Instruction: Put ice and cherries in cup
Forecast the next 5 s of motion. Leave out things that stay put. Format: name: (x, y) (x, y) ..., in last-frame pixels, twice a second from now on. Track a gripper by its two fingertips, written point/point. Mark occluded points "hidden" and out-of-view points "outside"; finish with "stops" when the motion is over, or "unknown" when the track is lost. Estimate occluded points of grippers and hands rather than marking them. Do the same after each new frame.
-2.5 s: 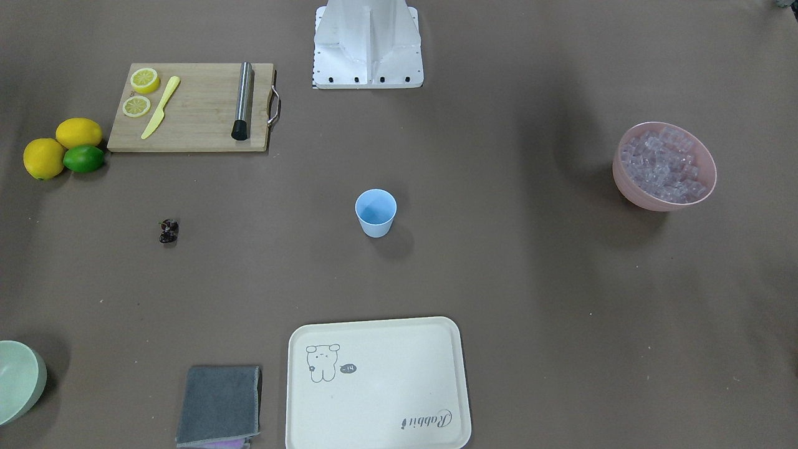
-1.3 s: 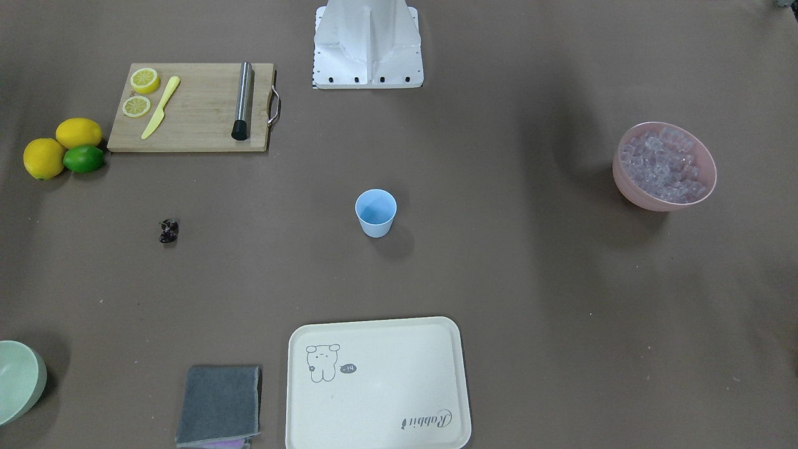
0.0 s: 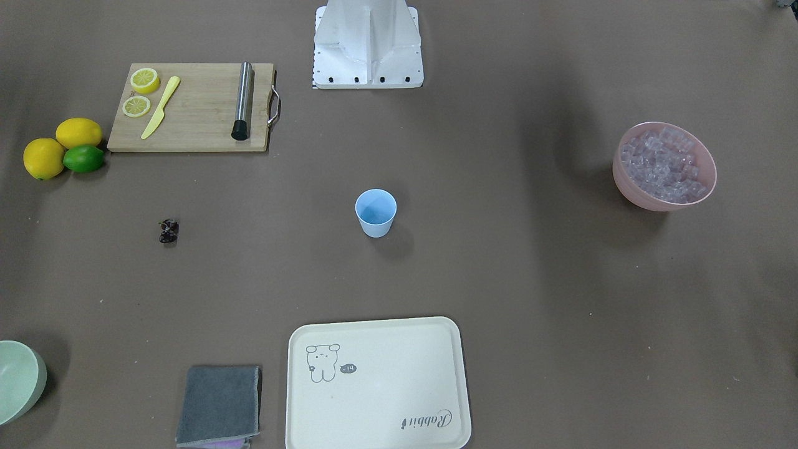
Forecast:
robot's left gripper: outside outside outside outside outside outside/(776, 148) (784, 183)/(733, 162) (777, 187)/(726, 167) (743, 182)/(693, 165) (713, 172)/(668, 155) (685, 170)/(649, 156)

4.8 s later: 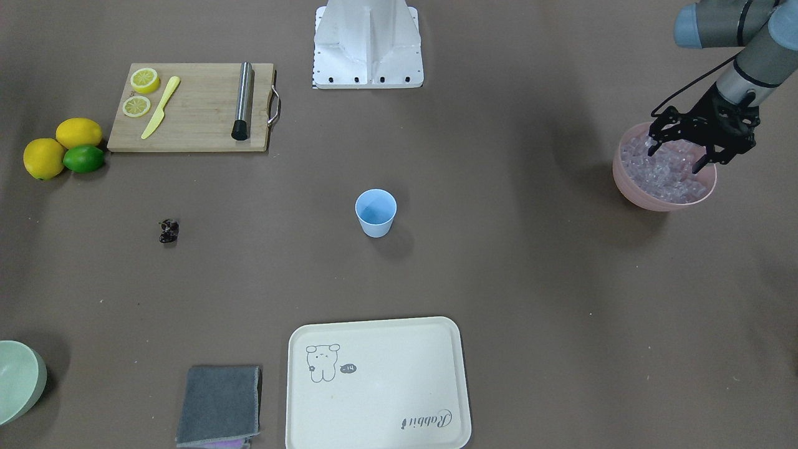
clear ice cube: (663, 163) (663, 163) (663, 163) (663, 163) (663, 163) (663, 163) (672, 163) (682, 166) (685, 175) (606, 183) (481, 191)
robot's left gripper: (693, 170)/(652, 154) (681, 171)/(651, 159) (682, 171)/(654, 160) (680, 169)/(653, 159) (676, 167)/(655, 159) (669, 164)/(656, 159) (669, 163)/(657, 158) (694, 167)/(681, 163) (696, 180)/(681, 174) (595, 197)/(581, 189) (436, 195)/(423, 187)

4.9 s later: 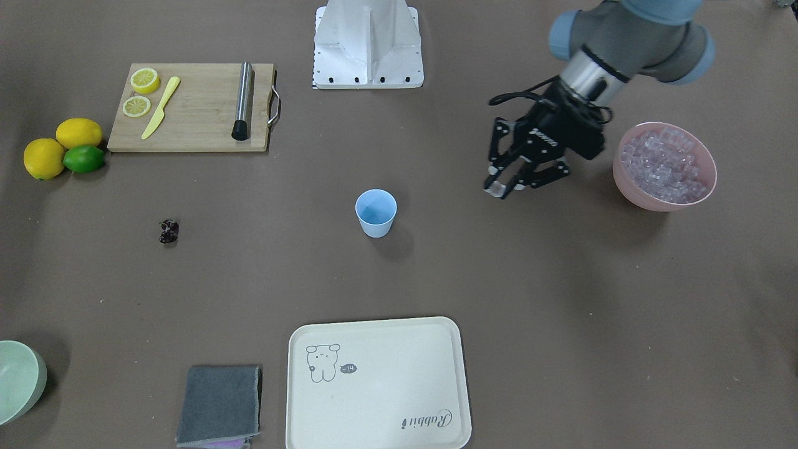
clear ice cube: (496, 190) (414, 195) (379, 204) (376, 215) stops
robot's left gripper: (459, 195)/(446, 187) (395, 203)/(382, 196) (383, 198)/(371, 192) (383, 199)/(370, 192) (402, 200)/(360, 179) (480, 184)/(432, 166) (631, 153)/(578, 138) (715, 156)/(667, 139) (725, 163)/(679, 148) (709, 176)/(665, 162) (696, 177)/(654, 162)

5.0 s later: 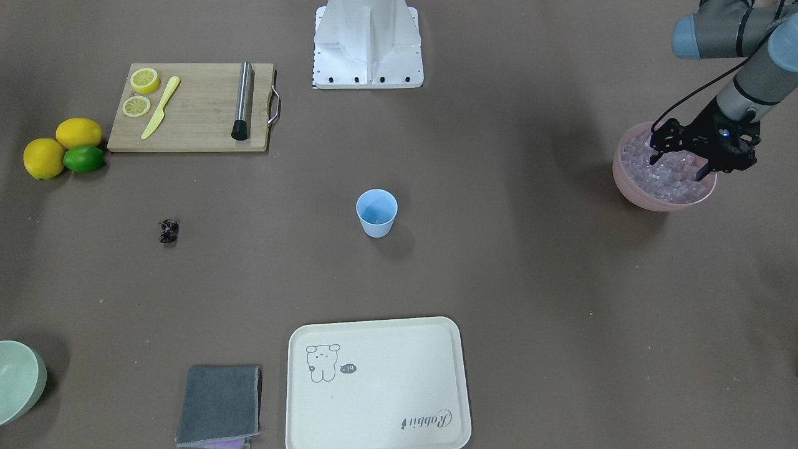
clear ice cube: (657, 180) (657, 180) (657, 180) (657, 180) (657, 180) (657, 180) (661, 177) (671, 171) (681, 164) (653, 159) (576, 169)
robot's left gripper: (696, 177)/(653, 162) (693, 178)/(651, 164) (689, 178)/(648, 164) (688, 178)/(648, 164) (683, 179)/(643, 164) (673, 181)/(643, 169) (663, 177)/(650, 172) (663, 173)/(653, 169) (680, 166)/(670, 162) (666, 159)/(655, 154) (586, 170)/(575, 162)

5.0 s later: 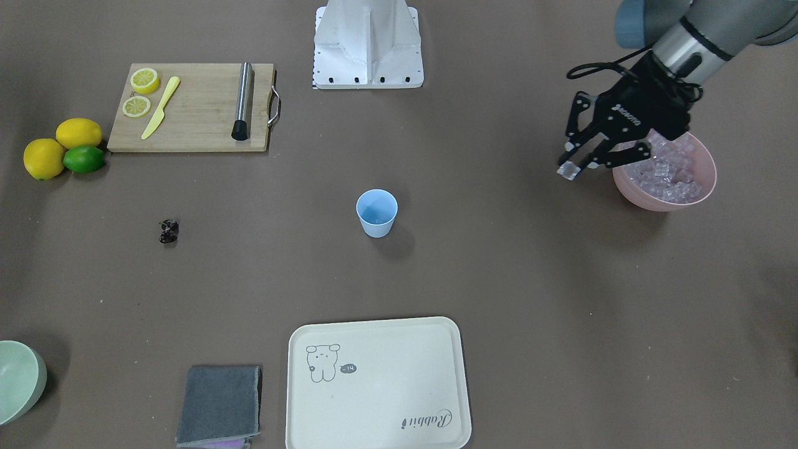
clear ice cube: (569, 170) (504, 181) (439, 192) (375, 204) (372, 209) (374, 214) stops
robot's left gripper: (573, 172)/(562, 164) (428, 186)/(417, 179) (381, 205)/(371, 198) (376, 205)/(366, 199) (383, 206)/(373, 201) (383, 206)/(370, 199) (411, 202)/(368, 181) (536, 176)/(487, 156) (670, 149)/(619, 134) (715, 137)/(668, 127) (714, 156)/(669, 147)

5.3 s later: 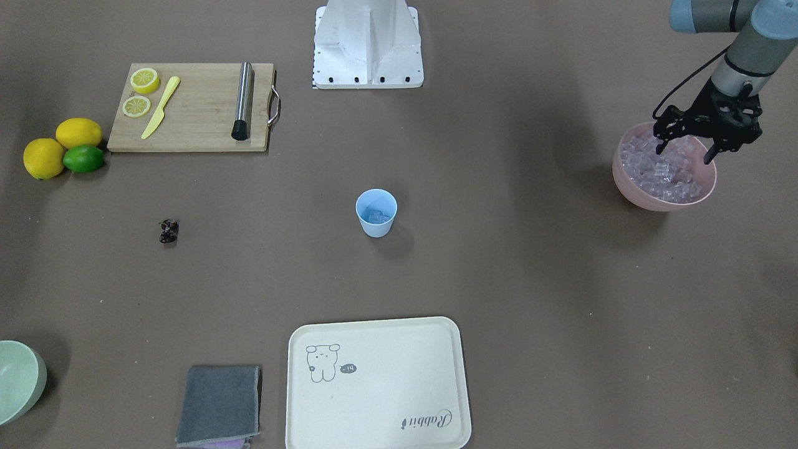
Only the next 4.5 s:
clear ice cube: (662, 172) (662, 172) (662, 172) (662, 172) (662, 172) (665, 171) (671, 170) (619, 180) (555, 193) (493, 206)
robot's left gripper: (700, 162)/(657, 153) (684, 163)/(648, 155) (676, 172)/(646, 165) (678, 171)/(648, 164) (674, 171)/(650, 165) (669, 170)/(654, 166) (674, 168)/(659, 164) (722, 167)/(705, 164) (682, 196)/(663, 190) (503, 205)/(485, 199)

